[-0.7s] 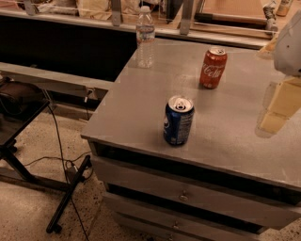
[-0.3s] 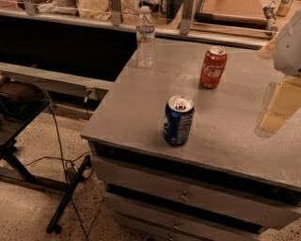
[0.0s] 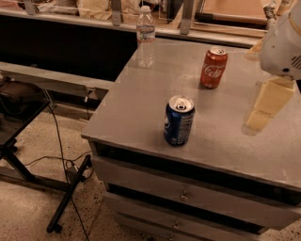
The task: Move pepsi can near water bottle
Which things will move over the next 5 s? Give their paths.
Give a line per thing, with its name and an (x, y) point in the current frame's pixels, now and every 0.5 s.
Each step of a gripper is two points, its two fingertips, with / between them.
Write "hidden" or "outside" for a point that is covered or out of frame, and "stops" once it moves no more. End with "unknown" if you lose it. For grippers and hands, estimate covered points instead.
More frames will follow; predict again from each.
blue pepsi can: (179, 120) (179, 120) (179, 120) (178, 118) (178, 117) (179, 112) (181, 93) (182, 80) (177, 74) (170, 63) (162, 50)
robot gripper: (251, 131)/(246, 56) (199, 131)/(195, 68) (180, 130)/(177, 74) (178, 123)/(175, 84) (177, 117)/(175, 92) (178, 113)/(176, 87) (180, 95)/(178, 69) (181, 82)/(178, 56) (176, 76)/(174, 52) (169, 64)/(167, 42) (159, 49)/(159, 31)

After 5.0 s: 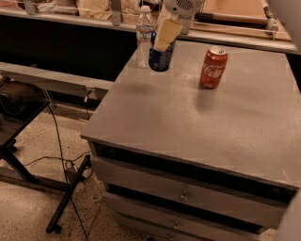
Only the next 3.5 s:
blue pepsi can: (162, 50) (162, 49) (163, 52) (164, 56) (164, 56) stops
robot gripper: (159, 49)/(159, 31) (158, 49)/(159, 32) (158, 52)/(161, 36) (159, 55)/(162, 39) (159, 56)/(162, 40) (158, 57)/(161, 38) (161, 61)/(165, 33) (165, 62)/(169, 29)

